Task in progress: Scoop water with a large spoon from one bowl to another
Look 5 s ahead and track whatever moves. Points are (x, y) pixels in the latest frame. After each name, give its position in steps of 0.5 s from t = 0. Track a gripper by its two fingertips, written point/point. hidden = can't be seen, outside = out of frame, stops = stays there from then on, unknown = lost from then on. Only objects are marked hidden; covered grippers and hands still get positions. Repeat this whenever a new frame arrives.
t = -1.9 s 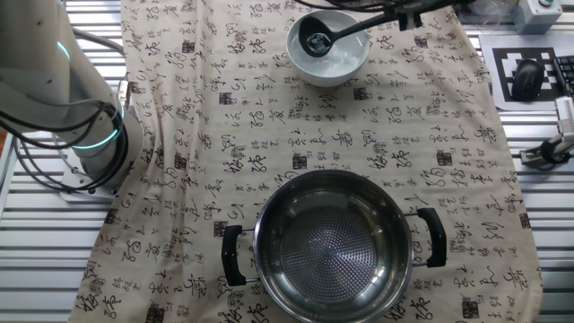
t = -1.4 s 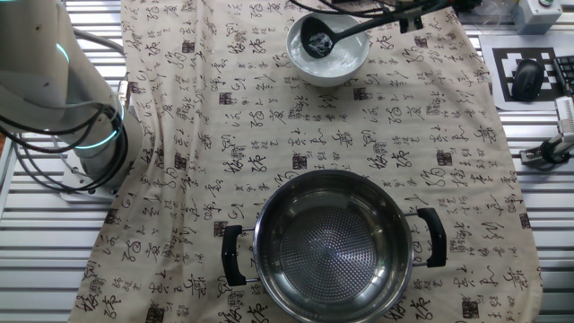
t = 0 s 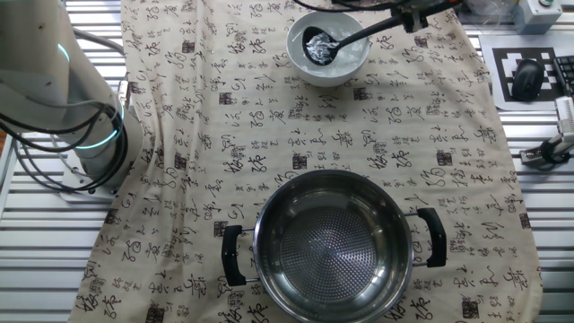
black ladle: (379, 27) (383, 25) (386, 23) (391, 19) (393, 17) stops
gripper: (404, 17)/(406, 25) (407, 15)/(409, 23) (412, 12)/(414, 20) (416, 7)/(418, 15) (418, 5)/(420, 13) (421, 2)/(423, 10) (421, 1)/(424, 9) (421, 1)/(423, 10) (422, 2)/(424, 11) stops

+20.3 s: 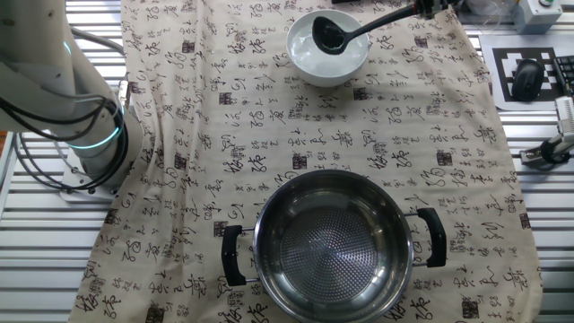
black ladle: (394, 17) (393, 17) (393, 18) (393, 19) (393, 24) (394, 28) (394, 28) (394, 28) (396, 35) (399, 47) (400, 55)
gripper: (418, 8)/(420, 16) (417, 8)/(419, 16) (417, 8)/(420, 16) (418, 11)/(420, 19) (418, 19)/(421, 27) (417, 17)/(420, 26) (417, 18)/(420, 26) (417, 18)/(420, 26) (418, 28)/(421, 36) (424, 40)/(427, 48) (423, 46)/(427, 54)

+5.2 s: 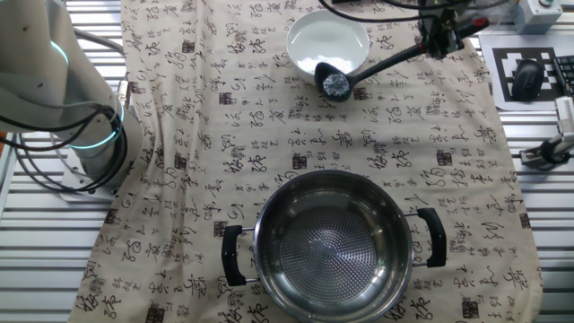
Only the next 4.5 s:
black ladle: (401, 58) (399, 58) (402, 72) (402, 96) (401, 98) (400, 97) (399, 102) (398, 107) (398, 116) (400, 142)
gripper: (424, 45)/(427, 54) (423, 46)/(426, 54) (426, 60)/(430, 68) (424, 83)/(429, 91) (425, 83)/(429, 92) (424, 83)/(428, 92) (424, 83)/(428, 92) (425, 86)/(429, 95) (423, 102)/(428, 111) (425, 124)/(430, 134)

